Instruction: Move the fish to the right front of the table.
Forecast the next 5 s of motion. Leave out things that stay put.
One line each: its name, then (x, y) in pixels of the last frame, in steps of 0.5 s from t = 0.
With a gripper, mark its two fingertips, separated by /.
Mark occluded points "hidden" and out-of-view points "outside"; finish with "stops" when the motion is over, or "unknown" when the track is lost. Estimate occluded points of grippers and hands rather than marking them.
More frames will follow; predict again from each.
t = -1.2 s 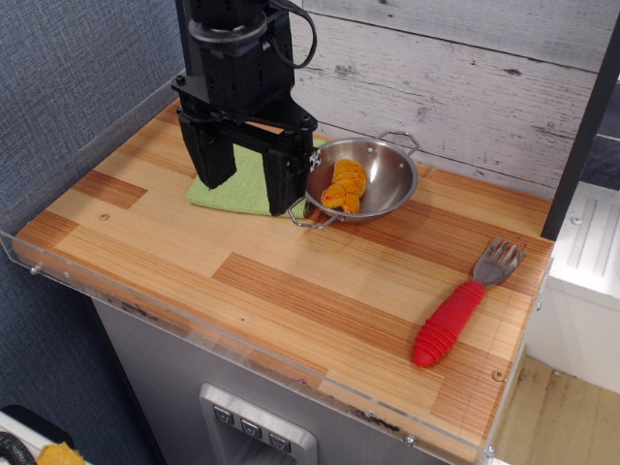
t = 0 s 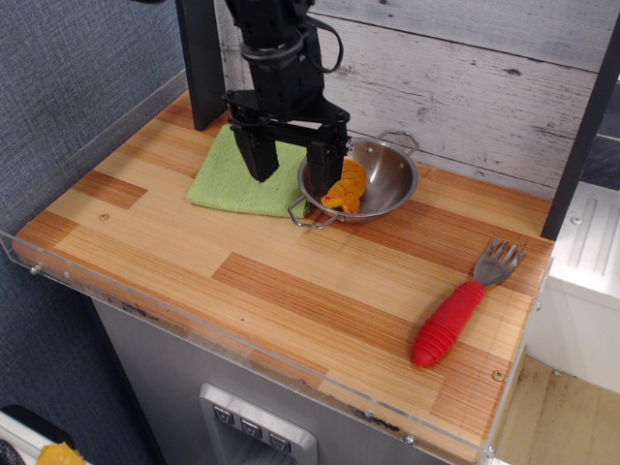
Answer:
orange plush fish: (345, 186) (352, 186) (358, 187) (358, 187) (358, 187) (359, 187) (360, 186) (356, 160) (339, 174) (318, 257) (336, 279)
steel bowl with handles: (357, 179) (365, 180) (372, 181) stops
black gripper: (264, 177)/(321, 196) (287, 177)/(342, 192) (303, 165)/(359, 182) (325, 155)/(382, 174) (345, 156)/(400, 178) (345, 170)/(392, 190) (349, 186)/(384, 202) (345, 169)/(378, 183) (327, 186)/(363, 201) (306, 271)/(340, 287) (303, 261)/(340, 280)

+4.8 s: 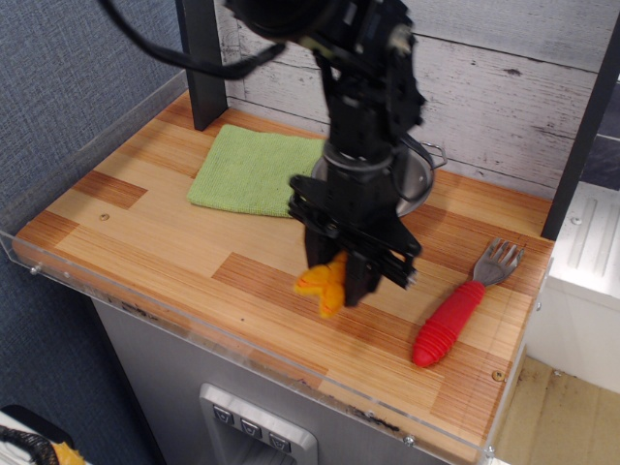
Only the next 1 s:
orange plush fish: (333, 274) (339, 286) (345, 298)
black gripper: (321, 286)/(353, 302) (277, 225)/(322, 248) (233, 164)/(292, 193)

